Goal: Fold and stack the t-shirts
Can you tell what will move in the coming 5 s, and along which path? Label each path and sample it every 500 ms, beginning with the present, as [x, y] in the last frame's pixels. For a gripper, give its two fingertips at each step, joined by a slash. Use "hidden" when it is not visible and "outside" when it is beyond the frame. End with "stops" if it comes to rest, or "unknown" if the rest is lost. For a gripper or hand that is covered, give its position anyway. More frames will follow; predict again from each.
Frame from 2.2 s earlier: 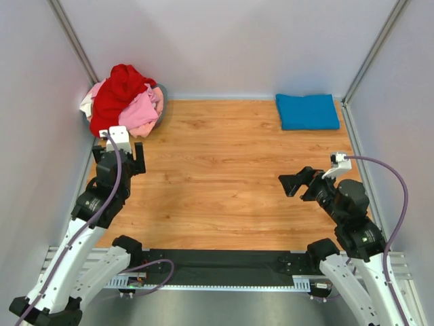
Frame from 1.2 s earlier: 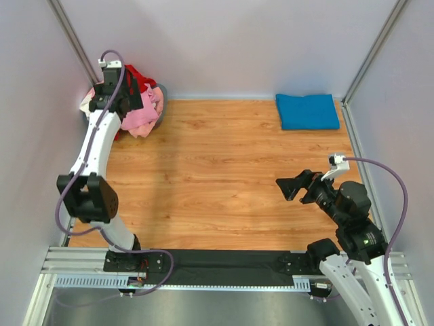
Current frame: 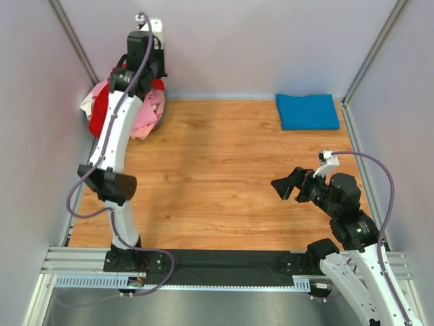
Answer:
red t-shirt: [123, 97] [168, 151] [216, 214] [217, 213] [218, 211] [218, 209] [229, 150] [235, 145] stops
robot's left gripper: [160, 65]/[160, 65] [221, 120]/[241, 135] [170, 159]/[194, 168] [165, 184]/[188, 186] [168, 182]/[189, 181] [179, 175]/[179, 175] [175, 116]/[195, 115] [165, 154]/[187, 154] [159, 174]/[180, 174] [152, 176]/[175, 177] [149, 178]/[172, 179]
robot's right gripper: [272, 181]/[291, 181] [297, 173]/[319, 181] [276, 217]/[293, 223] [261, 219]/[282, 226] [258, 209]/[281, 214] [265, 200]/[267, 200] [278, 136]/[296, 146] [265, 175]/[284, 181] [260, 196]/[272, 197] [262, 200]/[266, 199] [276, 179]/[276, 179]

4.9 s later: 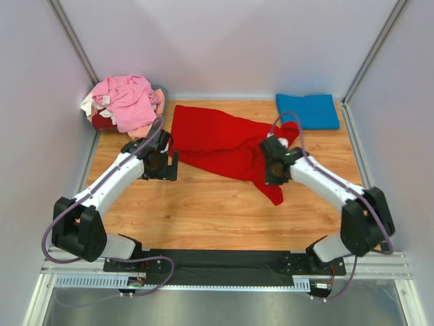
red t-shirt: [235, 145] [235, 147] [235, 147] [235, 147] [235, 147] [235, 147] [232, 146] [226, 146] [223, 151] [221, 155] [220, 156]
robot's left gripper: [149, 178]/[172, 179] [150, 179]/[173, 180] [147, 180]/[168, 176] [158, 171]/[178, 166] [165, 161]/[181, 155] [175, 154]/[175, 154] [170, 135]/[170, 135] [156, 153]/[177, 154] [149, 178]/[169, 176] [162, 202]/[178, 200] [166, 200]/[174, 199]
robot's right gripper: [272, 184]/[272, 184] [289, 182]/[308, 191] [277, 191]/[296, 200] [272, 198]/[289, 203] [274, 196]/[284, 199] [274, 195]/[274, 195] [283, 177]/[283, 177] [292, 174]/[292, 174] [290, 173]/[290, 173] [288, 181]/[288, 181] [287, 181]/[287, 181]

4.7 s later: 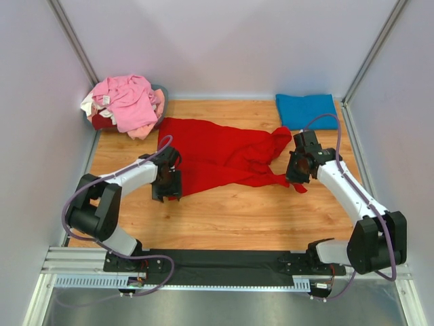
red t-shirt: [220, 156] [221, 155] [223, 154] [233, 153] [247, 207] [247, 211] [245, 198] [244, 193] [244, 193] [242, 193] [227, 191]
robot's left gripper: [164, 201]/[179, 199] [169, 199]/[172, 198] [173, 194]/[173, 194] [156, 149]/[156, 149] [99, 170]/[99, 170] [118, 114]/[118, 114] [157, 127]/[174, 124] [158, 123]/[180, 121] [175, 171]/[194, 169] [180, 173]/[197, 168] [159, 180]/[176, 173]
robot's right gripper: [288, 181]/[288, 181] [287, 182]/[287, 182] [287, 181]/[287, 181] [302, 153]/[302, 153] [390, 184]/[390, 184] [389, 91]/[389, 91] [267, 99]/[287, 101] [275, 103]/[297, 107] [241, 135]/[258, 136] [221, 145]/[236, 145] [191, 145]/[204, 147]

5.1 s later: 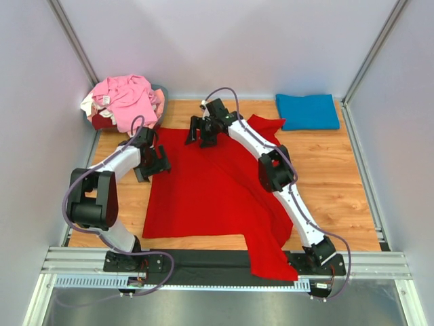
red t-shirt: [222, 191] [228, 185] [229, 185] [229, 185] [229, 185] [231, 179] [233, 174] stops
robot's left gripper: [150, 180]/[169, 172] [145, 167]/[165, 161] [157, 195]/[178, 191] [175, 192]/[194, 190] [177, 190]/[196, 189] [172, 193]/[191, 192] [163, 196]/[183, 194] [155, 211]/[177, 206] [149, 231]/[166, 219] [143, 231]/[156, 220] [152, 221]/[152, 221]
robot's right gripper: [188, 144]/[201, 147] [207, 131]/[222, 135] [225, 121]/[243, 122] [260, 128]/[275, 131] [251, 124]/[262, 127] [245, 108]/[249, 112] [257, 92]/[268, 104] [263, 89]/[277, 102] [255, 161]/[273, 167] [255, 166]/[275, 171] [260, 186]/[281, 191]

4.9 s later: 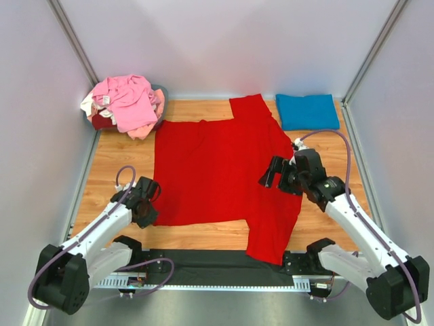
red t-shirt: [233, 174] [233, 174] [233, 174] [231, 171] [228, 164] [226, 158] [228, 155] stops
robot's left gripper: [152, 222]/[152, 222] [151, 218]/[151, 218] [150, 215]/[150, 215] [151, 213]/[151, 213] [152, 196]/[152, 196] [149, 183]/[149, 183] [151, 175]/[151, 175] [155, 169]/[155, 169] [143, 164]/[161, 156] [145, 195]/[164, 185] [150, 194]/[167, 184]
robot's right gripper: [260, 182]/[280, 187] [256, 243]/[278, 239] [266, 258]/[279, 255] [275, 251]/[275, 251] [276, 200]/[276, 200] [274, 161]/[274, 161] [274, 146]/[274, 146] [277, 141]/[277, 141] [274, 137]/[295, 133] [291, 165]/[311, 174] [290, 180]/[303, 190]

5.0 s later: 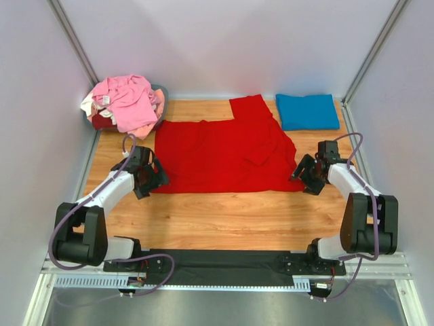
red t-shirt: [229, 153] [229, 154] [229, 154] [231, 159] [235, 171] [239, 175] stops
robot's left gripper: [150, 194]/[167, 184] [151, 194]/[165, 185] [154, 184]/[154, 184] [148, 182]/[148, 182] [146, 203]/[155, 196] [135, 181]/[152, 174] [121, 183]/[141, 178] stops
robot's right gripper: [290, 180]/[303, 190] [292, 180]/[299, 187] [295, 183]/[295, 183] [305, 187]/[305, 187] [309, 194]/[320, 206] [299, 178]/[311, 190] [273, 177]/[283, 184] [270, 174]/[279, 180] [267, 163]/[275, 169] [257, 139]/[266, 145] [267, 164]/[280, 170]

